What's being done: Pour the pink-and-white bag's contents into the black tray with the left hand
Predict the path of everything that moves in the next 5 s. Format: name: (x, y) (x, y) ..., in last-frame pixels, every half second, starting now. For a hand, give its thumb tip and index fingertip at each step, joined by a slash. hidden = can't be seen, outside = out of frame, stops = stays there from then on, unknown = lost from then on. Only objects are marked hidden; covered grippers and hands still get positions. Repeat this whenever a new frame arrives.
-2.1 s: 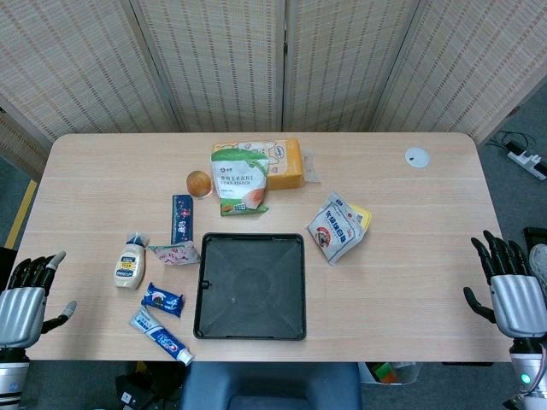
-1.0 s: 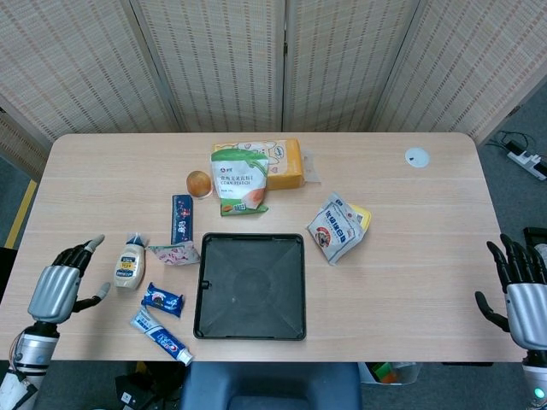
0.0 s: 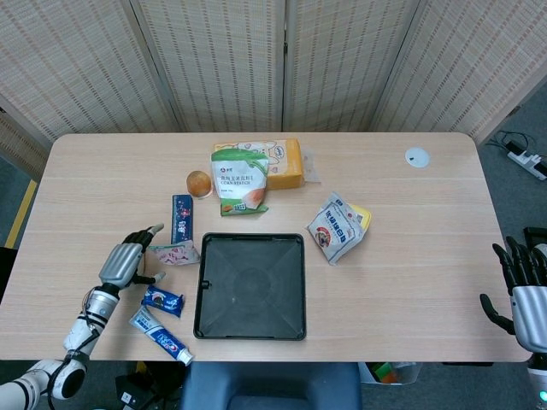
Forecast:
pink-and-white bag: (176, 253) (177, 252) (177, 252) (179, 252) (180, 253) (179, 254) (177, 257) (190, 254) (203, 257) (203, 261) (200, 261)
left hand: (164, 273)/(162, 225) (172, 271)/(172, 228) (172, 271)/(171, 235) (179, 270)/(178, 238) (182, 268)/(179, 237) (179, 267)/(179, 240) (176, 269)/(179, 245) (185, 264)/(193, 243) (194, 260)/(206, 246) (197, 259)/(211, 253) (197, 259)/(212, 256)
right hand: (483, 295)/(494, 244) (483, 295)/(495, 244) (485, 297)/(498, 245) (489, 297)/(503, 247) stops

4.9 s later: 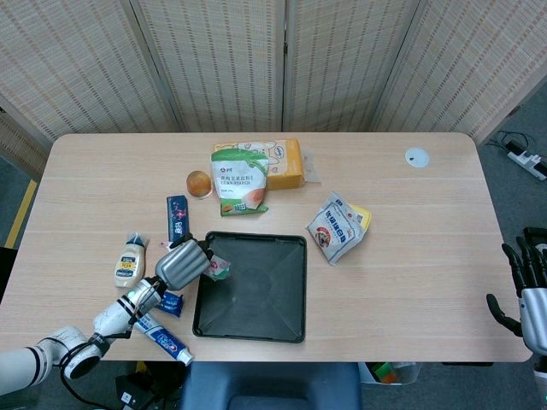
pink-and-white bag: (200, 261) (200, 262) (201, 263) (202, 263) (213, 262) (220, 259) (203, 252) (181, 249) (176, 250) (174, 252) (181, 249)
left hand: (197, 259)/(212, 255) (197, 258)/(214, 258) (197, 258)/(215, 259) (199, 258)/(217, 258) (206, 262)/(222, 254) (209, 270)/(222, 247) (198, 267)/(204, 237) (179, 261)/(183, 237) (174, 262)/(180, 237) (169, 264)/(181, 237) (168, 255)/(181, 220)

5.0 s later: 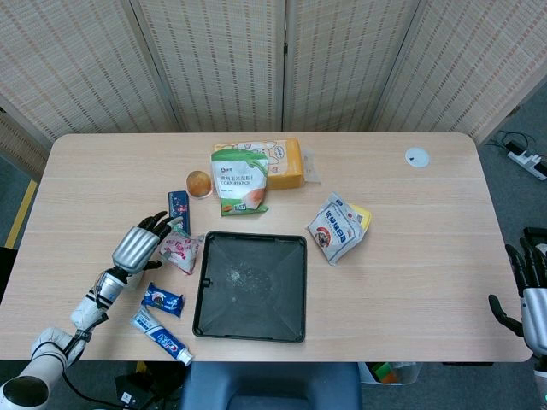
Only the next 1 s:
left hand: (168, 255)/(181, 220) (159, 249)/(166, 210) (124, 251)/(121, 209)
right hand: (491, 296)/(507, 245) (492, 296)/(508, 245) (479, 291)/(491, 240)

